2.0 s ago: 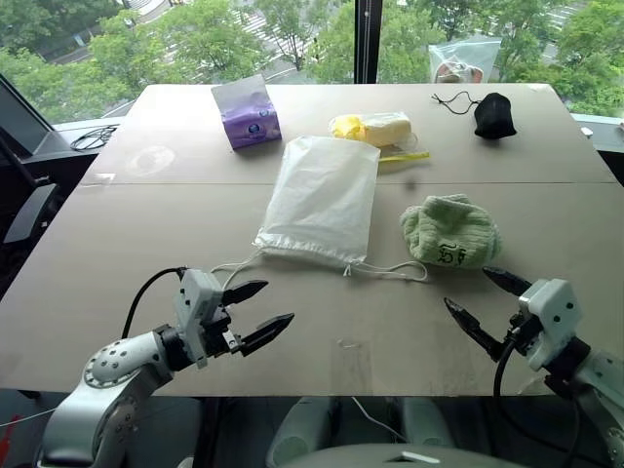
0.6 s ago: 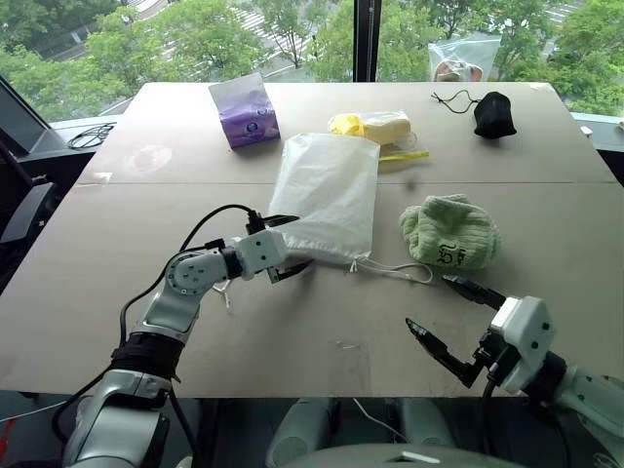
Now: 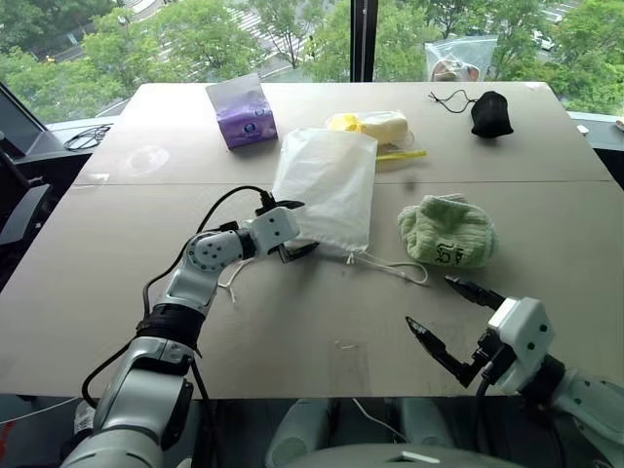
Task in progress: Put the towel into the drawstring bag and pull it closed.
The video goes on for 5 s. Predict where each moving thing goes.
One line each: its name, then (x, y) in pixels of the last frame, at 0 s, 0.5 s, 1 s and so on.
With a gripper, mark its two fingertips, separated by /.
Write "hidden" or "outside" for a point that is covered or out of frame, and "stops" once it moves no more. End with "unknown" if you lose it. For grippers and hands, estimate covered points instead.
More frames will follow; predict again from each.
white drawstring bag: (323, 190) (324, 185) (329, 182) (323, 183) (316, 184) (327, 200) (316, 188) (306, 176) (336, 157) (302, 172) (357, 169)
green towel: (448, 232) (448, 231) (437, 225) (424, 220) (414, 229) (368, 201) (364, 214) (361, 226) (363, 232) (358, 216) (398, 242)
left gripper: (304, 204)/(320, 243) (310, 205)/(316, 231) (330, 196)/(331, 202) (329, 195)/(329, 198) (319, 192)/(319, 195) (344, 211)/(344, 214) (338, 221)/(338, 225) (332, 232)/(332, 235) (340, 204)/(340, 207) (331, 230)/(331, 233) (369, 228)/(369, 231)
right gripper: (445, 277)/(406, 316) (464, 268)/(419, 291) (464, 238)/(449, 250) (443, 231)/(440, 237) (423, 240)/(420, 245) (381, 210)/(378, 214) (379, 219)/(376, 223) (376, 229)/(374, 233) (378, 233)/(376, 238) (375, 222)/(374, 227) (412, 239)/(410, 243)

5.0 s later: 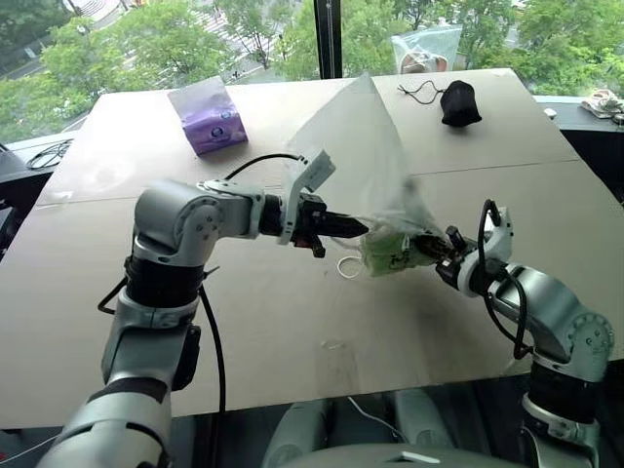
white drawstring bag: (357, 169) (358, 189) (357, 190) (347, 189) (334, 195) (317, 212) (304, 220) (300, 200) (296, 209) (293, 210) (311, 195)
green towel: (398, 242) (394, 253) (392, 257) (392, 253) (381, 245) (363, 239) (346, 235) (333, 220) (325, 224) (316, 223) (326, 211)
left gripper: (369, 228)/(369, 231) (368, 228)/(368, 231) (368, 229)/(368, 232) (368, 231)/(368, 234) (368, 233)/(368, 236) (380, 229)/(380, 232) (382, 230)/(382, 233) (358, 243)/(357, 246) (368, 225)/(367, 228) (364, 221)/(363, 223) (359, 198)/(358, 201)
right gripper: (412, 239)/(410, 243) (423, 237)/(404, 255) (418, 242)/(395, 258) (399, 246)/(389, 255) (381, 243)/(377, 250) (357, 242)/(354, 247) (336, 242)/(334, 247) (331, 226)/(329, 231) (316, 232)/(314, 237) (301, 229)/(299, 234) (339, 225)/(327, 237)

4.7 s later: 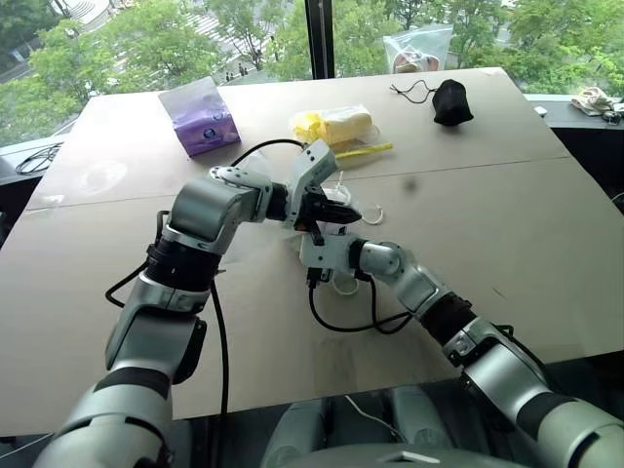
white drawstring bag: (291, 207) (325, 188) (331, 180) (330, 180) (328, 181) (328, 182) (332, 151) (344, 87) (365, 108) (369, 147) (356, 160)
green towel: (313, 219) (335, 205) (336, 196) (333, 200) (331, 205) (330, 208) (330, 163) (337, 79) (364, 110) (370, 154) (355, 176)
left gripper: (362, 214)/(361, 217) (357, 188)/(356, 191) (339, 170)/(339, 174) (317, 193)/(323, 203) (296, 215)/(308, 231) (284, 221)/(294, 235) (241, 140)/(243, 146) (157, 8)/(159, 16) (194, 46)/(194, 53) (190, 65)/(190, 71) (173, 95)/(173, 100)
right gripper: (296, 226)/(294, 231) (367, 224)/(349, 240) (414, 220)/(386, 242) (405, 219)/(387, 234) (396, 218)/(387, 226) (399, 210)/(395, 214) (441, 133)/(438, 136) (508, 15)/(506, 16) (524, 69)/(521, 74) (551, 80)/(549, 84) (562, 142)/(559, 148)

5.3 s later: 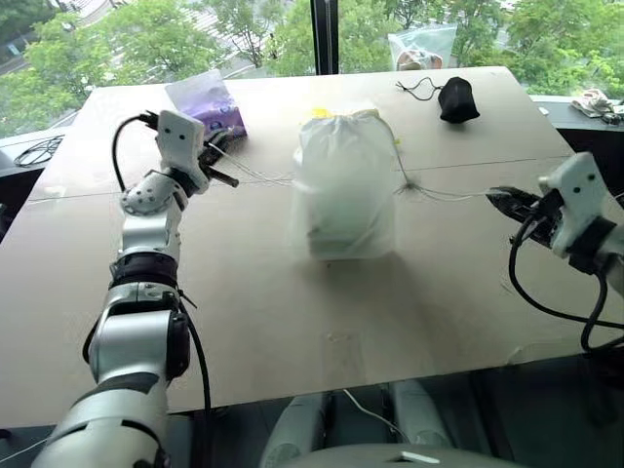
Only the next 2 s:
white drawstring bag: (345, 190) (333, 197) (340, 129) (347, 234) (352, 238)
green towel: (343, 214) (334, 214) (338, 147) (346, 237) (349, 241)
left gripper: (230, 130)/(229, 135) (94, 12)/(97, 17) outside (272, 169)/(277, 178) (268, 239)/(284, 272)
right gripper: (489, 189)/(486, 195) (573, 116)/(570, 121) outside (470, 206)/(464, 216) (460, 255)/(440, 288)

